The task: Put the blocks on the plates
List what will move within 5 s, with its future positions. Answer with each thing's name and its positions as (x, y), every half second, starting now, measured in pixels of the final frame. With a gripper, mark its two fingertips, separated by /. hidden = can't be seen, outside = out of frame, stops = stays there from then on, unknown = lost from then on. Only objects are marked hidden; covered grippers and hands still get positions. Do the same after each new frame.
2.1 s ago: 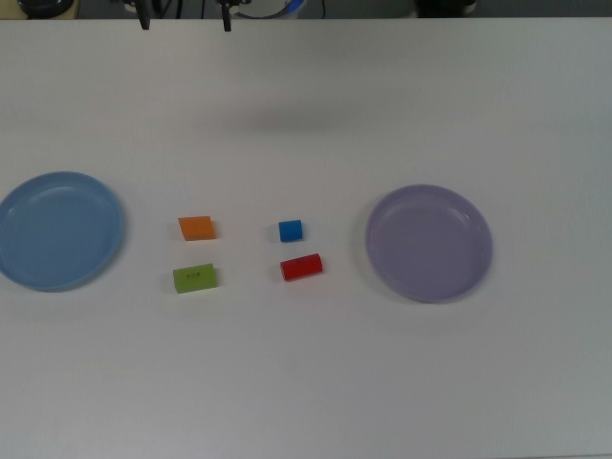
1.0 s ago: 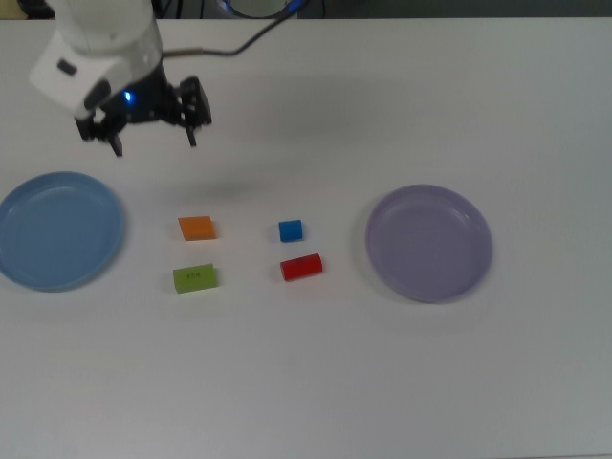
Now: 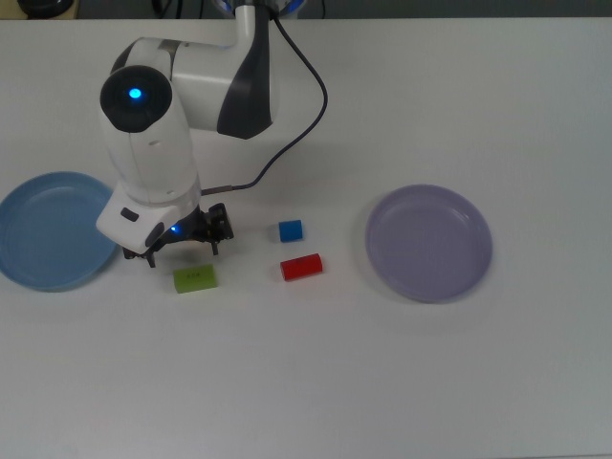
green rectangular block: (195, 278) (193, 279) (160, 264) (102, 241) (64, 237) (72, 248) stops
orange block: (197, 228) (197, 228) (197, 228) (197, 228) (197, 228) (197, 228) (197, 228) (197, 228) (198, 228) (172, 228) (117, 224)
gripper: (154, 262)/(212, 251) (166, 285)/(219, 277) (160, 281)/(201, 278) (54, 234)/(97, 238) (47, 238)/(86, 243) (37, 242)/(94, 250) (84, 203)/(144, 205) (167, 217)/(222, 212) (172, 232)/(221, 228) (177, 236)/(208, 233) (82, 221)/(116, 222)

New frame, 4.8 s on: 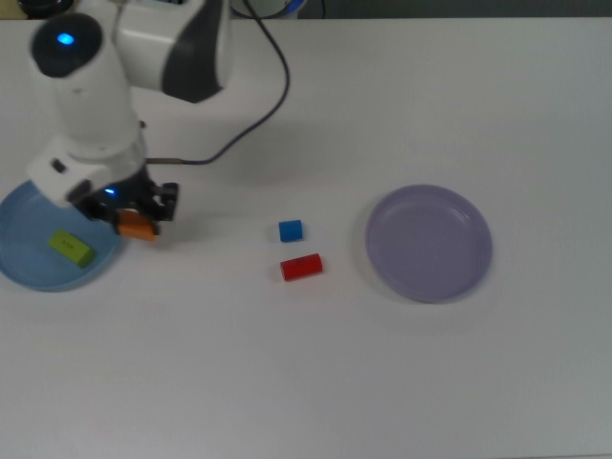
orange block: (137, 226) (90, 221) stops
red cylinder block: (301, 267) (301, 267) (301, 267) (301, 267) (301, 267) (301, 267) (301, 268) (292, 269) (214, 257) (80, 232) (202, 245)
gripper: (124, 231)/(158, 231) (76, 222)/(108, 224) (65, 221)/(112, 223) (95, 232)/(155, 229) (181, 242)/(242, 232) (256, 253)/(310, 236) (275, 277)/(324, 259) (282, 278)/(318, 265) (205, 264)/(247, 256) (50, 231)/(95, 231) (153, 252)/(195, 245)

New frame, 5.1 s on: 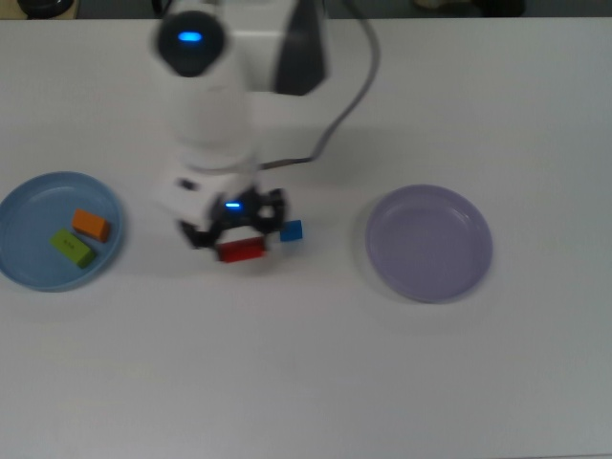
red cylinder block: (241, 250) (375, 235) (419, 237) stops
blue cube: (291, 230) (291, 230) (291, 230) (291, 230) (291, 230) (291, 230) (291, 230) (292, 230) (333, 225) (389, 215) (409, 213)
gripper: (215, 256)/(257, 247) (354, 242)/(392, 231) (403, 243)/(437, 232) (403, 243)/(445, 228) (312, 228)/(369, 220) (261, 221)/(316, 216) (272, 222)/(312, 218) (279, 234)/(311, 231) (301, 236)/(324, 233) (394, 217)/(415, 210) (395, 219)/(415, 212)

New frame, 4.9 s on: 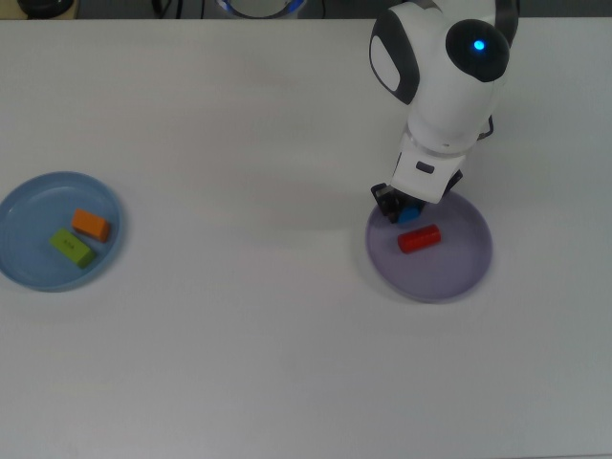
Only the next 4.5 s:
gripper: (395, 219)/(415, 212) (387, 221)/(428, 208) (342, 195)/(398, 187) (225, 95)/(294, 101) (152, 11)/(227, 23) (160, 15)/(234, 26) (154, 20)/(228, 31) (155, 22)/(230, 33) (158, 23)/(232, 33) (159, 29)/(233, 39)

